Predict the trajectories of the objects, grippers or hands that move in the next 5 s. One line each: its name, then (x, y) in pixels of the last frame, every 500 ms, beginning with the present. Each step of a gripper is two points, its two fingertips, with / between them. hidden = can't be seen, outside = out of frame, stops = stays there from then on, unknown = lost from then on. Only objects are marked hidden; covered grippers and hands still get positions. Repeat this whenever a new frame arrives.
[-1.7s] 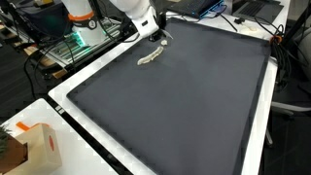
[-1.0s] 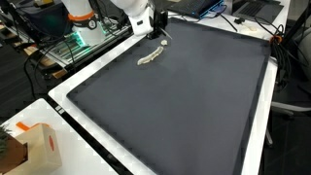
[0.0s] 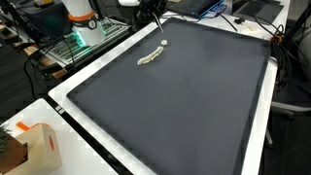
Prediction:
white dough scraper: (158, 22) (155, 15) (152, 8) (149, 6) (148, 7) (144, 13) (139, 23) (135, 32) (135, 37) (139, 41) (141, 42)
gripper: (158, 25)/(158, 24) (155, 19)/(156, 18) (151, 13)/(152, 13) (146, 9)/(147, 9) (146, 9)/(147, 9) (142, 17)/(143, 17) (135, 31)/(136, 31) (131, 39)/(131, 39) (131, 42)/(132, 43) (136, 45)/(137, 46) (139, 46)/(140, 47)

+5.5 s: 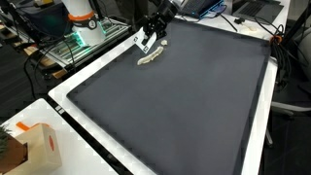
white dough scraper: (145, 40) (151, 35) (155, 27) (153, 16) (150, 7) (149, 4) (149, 2) (150, 4) (154, 13) (157, 21) (158, 29)
gripper: (144, 45)/(144, 46) (151, 41)/(151, 41) (156, 32)/(156, 32) (155, 22)/(155, 22) (153, 14)/(153, 14) (152, 9)/(152, 9) (152, 7)/(152, 7) (152, 7)/(152, 7) (160, 16)/(161, 16) (161, 27)/(161, 27) (160, 36)/(161, 36)

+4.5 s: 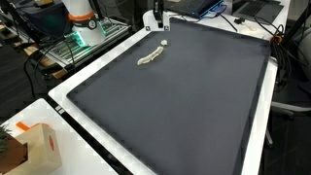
white dough scraper: (157, 21) (158, 29) (158, 37) (160, 41) (161, 43) (163, 46) (158, 45) (153, 44) (151, 44) (157, 44) (164, 44)
gripper: (161, 27)/(161, 27) (160, 37)/(161, 36) (161, 44)/(162, 43) (165, 49)/(165, 49) (169, 50)/(169, 50) (167, 51)/(167, 51) (161, 50)/(161, 50) (155, 49)/(156, 49) (154, 49)/(154, 49) (161, 50)/(161, 49) (168, 50)/(168, 50)

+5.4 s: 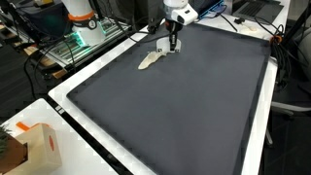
white dough scraper: (169, 45) (169, 44) (168, 37) (167, 36) (166, 42) (164, 45) (161, 45) (159, 45) (160, 45) (167, 44) (170, 43)
gripper: (172, 50)/(172, 50) (172, 50)/(172, 50) (172, 42)/(172, 42) (171, 42)/(171, 41) (169, 48)/(170, 48) (169, 51)/(169, 50) (164, 50)/(164, 50) (158, 49)/(159, 49) (163, 50)/(163, 49) (171, 50)/(171, 50) (173, 49)/(173, 48)

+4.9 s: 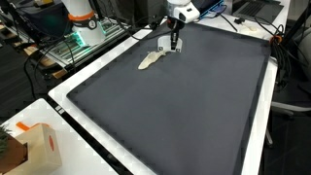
white dough scraper: (170, 44) (169, 36) (167, 25) (164, 12) (162, 3) (161, 1) (163, 2) (163, 6) (162, 15) (161, 23) (161, 31)
gripper: (173, 49)/(173, 49) (173, 43)/(173, 43) (171, 31)/(171, 31) (168, 18)/(168, 17) (166, 9)/(166, 8) (166, 7)/(166, 6) (168, 8)/(168, 8) (169, 12)/(169, 12) (167, 19)/(167, 18) (165, 28)/(165, 27) (163, 35)/(163, 34)

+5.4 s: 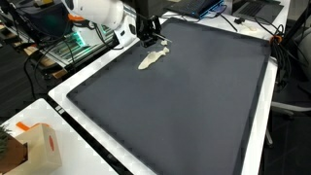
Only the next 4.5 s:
white dough scraper: (161, 37) (160, 43) (158, 48) (156, 44) (153, 43) (152, 32) (154, 23) (153, 22) (146, 28) (139, 33)
gripper: (163, 39)/(163, 38) (161, 46)/(162, 46) (161, 50)/(161, 49) (158, 48)/(159, 48) (153, 47)/(154, 47) (151, 36)/(152, 36) (154, 27)/(154, 27) (154, 26)/(155, 26) (148, 34)/(149, 34) (134, 40)/(135, 40)

